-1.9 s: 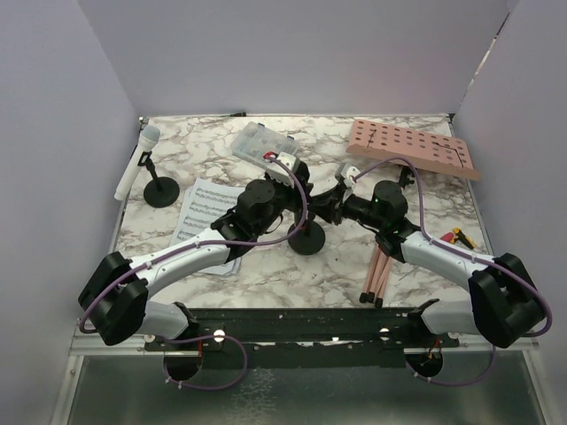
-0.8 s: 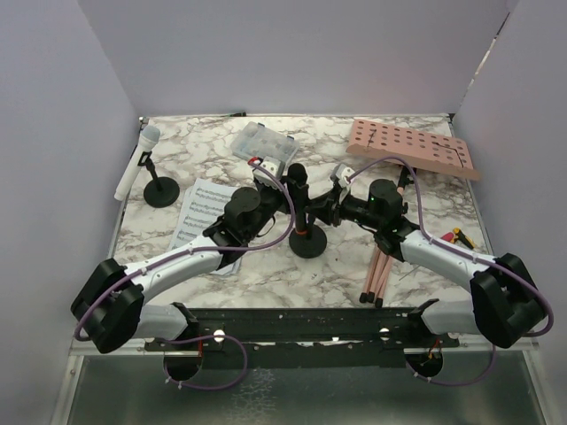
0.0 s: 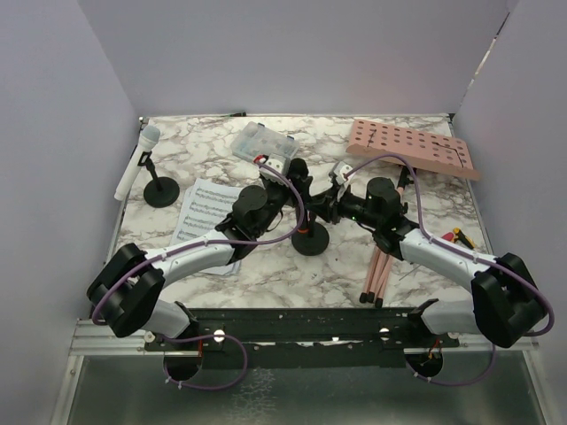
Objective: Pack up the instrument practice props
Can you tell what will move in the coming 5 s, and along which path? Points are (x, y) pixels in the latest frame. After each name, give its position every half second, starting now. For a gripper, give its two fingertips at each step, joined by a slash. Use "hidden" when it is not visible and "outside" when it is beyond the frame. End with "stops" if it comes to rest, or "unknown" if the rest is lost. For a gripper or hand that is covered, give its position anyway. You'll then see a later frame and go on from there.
black microphone with orange end: (302, 195) (303, 192) (290, 168) (236, 113) (237, 144) (239, 148) (262, 146) (302, 163) (329, 177) (348, 187) (394, 197)
robot's left gripper: (292, 168)/(309, 173) (294, 164)/(309, 170) (282, 142)/(297, 146) (222, 90)/(239, 90) (227, 119)/(243, 120) (232, 128)/(248, 130) (254, 111)/(269, 115) (305, 131)/(316, 137) (320, 141)/(329, 149) (266, 130)/(296, 140) (218, 152)/(254, 156)
robot's right gripper: (307, 206)/(310, 202) (308, 204)/(310, 200) (305, 204)/(308, 200) (305, 208)/(308, 204) (305, 209)/(308, 204) (304, 223)/(314, 206) (307, 197)/(322, 170) (297, 195)/(306, 170) (303, 186)/(307, 176) (332, 192)/(342, 187) (388, 200)/(400, 202)

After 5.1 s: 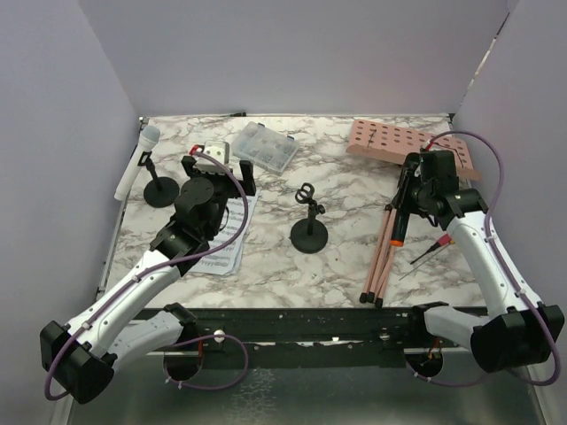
black microphone with orange end: (405, 199) (418, 214) (425, 226) (427, 235) stops
black mic stand with ring clip: (309, 221) (309, 221) (309, 221) (309, 221) (309, 221) (309, 221) (309, 221) (309, 220) (310, 214) (315, 187) (328, 159)
robot's left gripper: (214, 160)/(251, 163) (199, 176)/(235, 177) (197, 173)/(233, 174) (198, 173)/(235, 174) (218, 172)/(253, 180) (254, 184)/(282, 201) (252, 186)/(281, 195) (240, 190)/(270, 192) (234, 190)/(265, 191) (221, 184)/(253, 183) (207, 183)/(240, 181)
robot's right gripper: (395, 203)/(406, 206) (416, 215)/(427, 219) (420, 232)/(430, 237) (420, 238)/(433, 247) (422, 221)/(444, 238) (410, 196)/(439, 205) (353, 208)/(373, 196) (310, 217)/(326, 198) (304, 198)/(307, 194) (312, 166)/(317, 163) (323, 140)/(328, 137)

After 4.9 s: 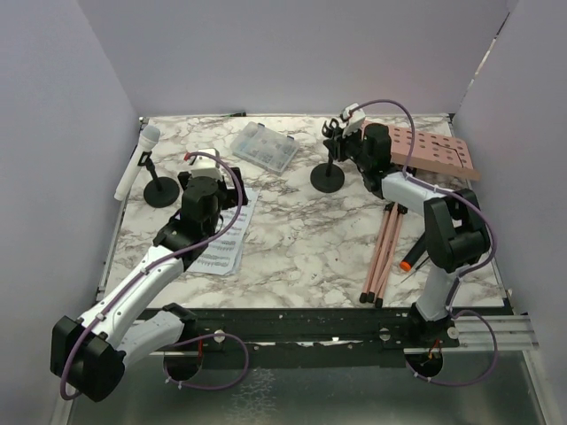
white microphone: (137, 161) (137, 161) (137, 161) (137, 161) (137, 161) (138, 159) (138, 158) (141, 145) (177, 127) (251, 154) (291, 182)
black mic stand with sleeve clip: (158, 182) (158, 182) (158, 182) (158, 182) (158, 182) (158, 181) (158, 180) (158, 171) (196, 157) (255, 184) (289, 210)
robot's left gripper: (208, 183)/(241, 181) (202, 180)/(235, 177) (178, 178)/(210, 167) (155, 178)/(181, 160) (148, 181)/(169, 165) (141, 176)/(156, 160) (143, 168)/(148, 164) (148, 158)/(154, 155) (192, 139)/(199, 139) (273, 166)/(279, 171) (301, 200)/(306, 206)
robot's right gripper: (324, 142)/(329, 139) (317, 139)/(333, 130) (339, 138)/(367, 124) (362, 170)/(394, 156) (365, 183)/(398, 168) (366, 178)/(399, 163) (360, 176)/(392, 160) (355, 180)/(385, 162) (355, 188)/(384, 169) (350, 199)/(375, 178) (337, 209)/(356, 186)

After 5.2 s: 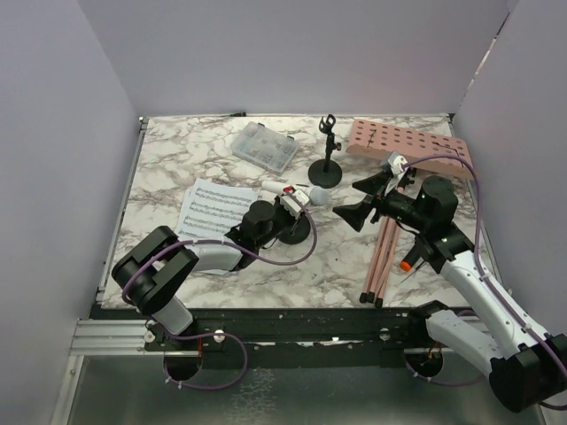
white microphone: (297, 191) (288, 189) (287, 188) (287, 188) (289, 187) (292, 185) (292, 184) (292, 184) (300, 187) (309, 194) (315, 200)
robot's left gripper: (302, 203)/(307, 208) (288, 197)/(302, 208) (278, 204)/(293, 215) (271, 202)/(287, 210) (274, 199)/(289, 207) (285, 195)/(299, 204) (294, 192)/(306, 199) (297, 192)/(304, 195) (303, 195)/(309, 199) (302, 197)/(308, 200) (293, 192)/(300, 194)
robot's right gripper: (334, 208)/(352, 185) (328, 212)/(344, 189) (301, 215)/(317, 191) (289, 205)/(307, 180) (287, 196)/(300, 178) (289, 192)/(299, 179) (288, 191)/(298, 178) (293, 196)/(303, 183) (306, 208)/(316, 195) (318, 219)/(329, 206) (322, 222)/(333, 209)

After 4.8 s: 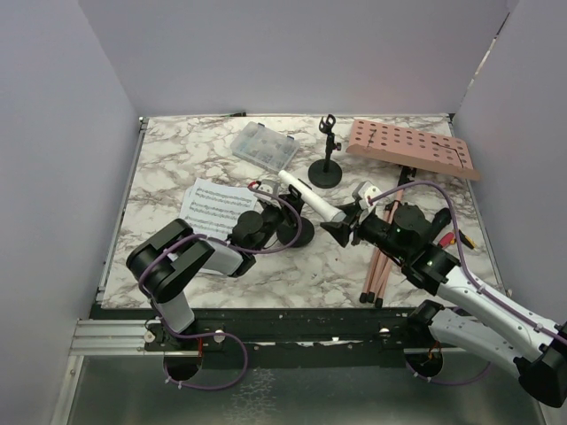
white microphone: (315, 198) (315, 202) (334, 202) (347, 204) (347, 204) (344, 198) (329, 206) (314, 213) (313, 203) (313, 192) (314, 171)
black mic stand with sleeve clip: (295, 220) (290, 218) (285, 214) stops
robot's left gripper: (296, 193)/(302, 195) (290, 192)/(296, 194) (268, 183)/(275, 184) (276, 194)/(283, 195) (274, 200)/(290, 206) (256, 189)/(280, 203) (259, 170)/(281, 196) (283, 186)/(291, 216) (289, 206)/(291, 218) (292, 196)/(298, 207) (313, 187)/(320, 195)
robot's right gripper: (323, 222)/(333, 209) (325, 225)/(335, 211) (345, 228)/(357, 214) (354, 229)/(367, 216) (354, 229)/(367, 216) (352, 225)/(364, 212) (342, 226)/(352, 211) (327, 231)/(335, 216) (322, 228)/(327, 212) (322, 214)/(338, 182) (311, 202)/(327, 174)

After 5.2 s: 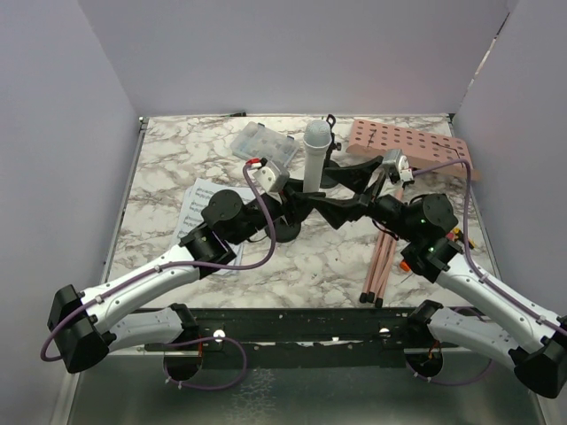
white microphone: (315, 163) (313, 166) (320, 175) (338, 183) (362, 194) (393, 210) (417, 225) (416, 231) stops
robot's left gripper: (318, 185)/(326, 193) (317, 183)/(325, 191) (325, 200)/(332, 208) (321, 198)/(333, 211) (271, 171)/(304, 190) (196, 184)/(233, 186) (180, 190)/(218, 187) (180, 190)/(217, 187) (183, 190)/(220, 188) (186, 190)/(223, 189) (193, 191)/(229, 192)
robot's right gripper: (309, 196)/(323, 170) (307, 192)/(320, 168) (312, 183)/(320, 170) (318, 183)/(324, 175) (364, 192)/(374, 190) (410, 199)/(421, 202) (420, 212)/(429, 216) (412, 216)/(428, 224) (407, 200)/(432, 211) (366, 192)/(391, 190) (298, 214)/(315, 197)

